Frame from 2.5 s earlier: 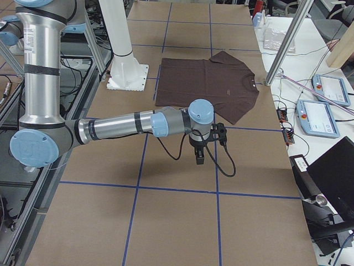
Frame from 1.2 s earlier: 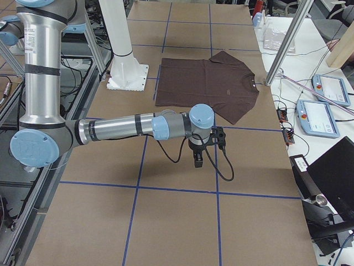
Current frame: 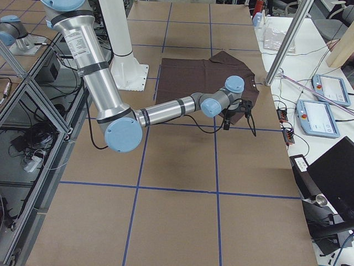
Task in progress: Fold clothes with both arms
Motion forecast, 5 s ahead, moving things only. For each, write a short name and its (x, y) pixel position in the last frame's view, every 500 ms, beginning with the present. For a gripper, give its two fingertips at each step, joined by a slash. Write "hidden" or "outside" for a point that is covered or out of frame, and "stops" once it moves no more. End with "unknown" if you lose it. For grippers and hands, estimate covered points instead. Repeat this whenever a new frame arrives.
robot's right gripper: (227, 116)/(225, 129) (234, 114)/(232, 124) (234, 117)/(232, 126) (233, 121)/(232, 125) (233, 122)/(233, 122) (234, 110)/(234, 110) (228, 97)/(228, 97) (231, 96)/(231, 96) (233, 96)/(233, 96) (236, 95)/(236, 96) (236, 84)/(234, 92)

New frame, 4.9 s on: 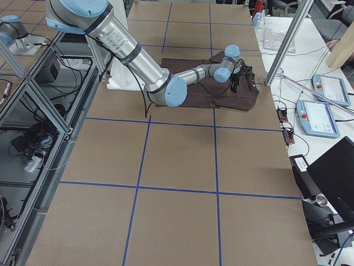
robot's left gripper: outside (204, 13)/(204, 15) (213, 35)/(213, 39) (221, 47)/(222, 50) (222, 50)/(222, 53) stops
robot's right gripper: (236, 86)/(235, 93) (225, 80)/(221, 93) (213, 88)/(209, 102) (209, 89)/(205, 103) stops

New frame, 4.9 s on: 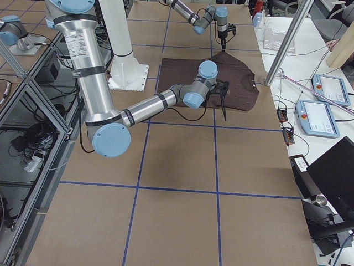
robot's left gripper: (223, 50)/(223, 52) (222, 51)/(222, 53) (222, 52)/(222, 52) (222, 54)/(223, 54) (225, 59)/(225, 59) (226, 63)/(226, 63) (226, 64)/(226, 64) (226, 65)/(226, 65) (226, 65)/(227, 65) (223, 59)/(225, 62) (210, 52)/(212, 54)
robot's right gripper: (209, 90)/(205, 104) (209, 90)/(205, 104) (209, 90)/(205, 104) (209, 90)/(205, 104) (209, 91)/(205, 104) (209, 91)/(205, 105) (209, 91)/(205, 105) (209, 91)/(205, 105) (209, 90)/(205, 104) (205, 85)/(199, 99) (181, 84)/(176, 97)

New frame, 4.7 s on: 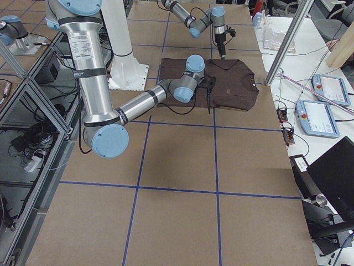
robot's left gripper: (220, 57)/(222, 60) (207, 51)/(209, 52) (201, 47)/(203, 48) (200, 47)/(202, 48) (200, 47)/(202, 48) (200, 47)/(202, 48) (200, 47)/(201, 48) (183, 51)/(185, 52) (166, 57)/(168, 60) (161, 58)/(163, 62) (162, 58)/(163, 62)
robot's right gripper: (197, 84)/(192, 97) (177, 86)/(171, 98) (167, 92)/(161, 101) (166, 96)/(158, 105) (163, 99)/(156, 107) (160, 102)/(156, 107) (158, 103)/(158, 103) (157, 100)/(156, 100) stops

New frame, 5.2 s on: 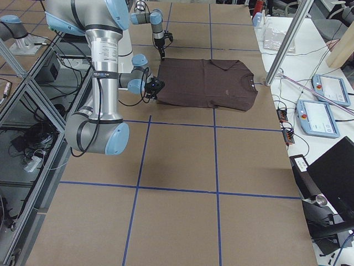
dark brown T-shirt: (205, 84) (203, 83) (201, 83) (205, 83) (209, 83) (212, 83) (215, 83) (218, 83) stops
robot's left gripper: (162, 58)/(163, 61) (162, 58)/(162, 58) (158, 52)/(158, 52) (157, 49)/(157, 49) (187, 51)/(187, 51) (211, 52)/(211, 52) (221, 57)/(221, 57) (226, 54)/(226, 54) (228, 52)/(228, 52) stops
robot's right gripper: (156, 99)/(156, 99) (156, 99)/(156, 99) (151, 95)/(151, 95) (154, 89)/(154, 89) (183, 92)/(183, 92) (213, 95)/(212, 95) (225, 101)/(225, 102) (229, 102)/(229, 102) (235, 98)/(235, 98) (236, 100)/(236, 100) (236, 95)/(233, 99)

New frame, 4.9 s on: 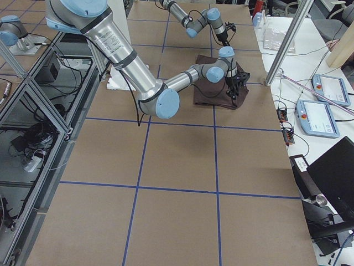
dark brown T-shirt: (220, 82) (220, 82) (220, 82) (220, 82) (220, 82) (218, 83) (216, 83) (198, 87) (179, 91) (165, 94) (165, 94)
robot's left gripper: (228, 52)/(229, 54) (225, 53)/(226, 55) (224, 53)/(226, 54) (224, 53)/(226, 54) (224, 52)/(226, 54) (224, 52)/(225, 54) (224, 52)/(225, 54) (222, 52)/(223, 53) (217, 51)/(218, 52) (207, 51)/(208, 52) (182, 55)/(184, 56)
robot's right gripper: (237, 96)/(234, 99) (216, 96)/(213, 101) (201, 97)/(197, 103) (197, 99)/(192, 105) (195, 100)/(192, 104) (194, 100)/(194, 100) (188, 98)/(188, 98) (155, 91)/(155, 91) (123, 90)/(121, 92) (136, 86)/(129, 94) (165, 84)/(156, 93)

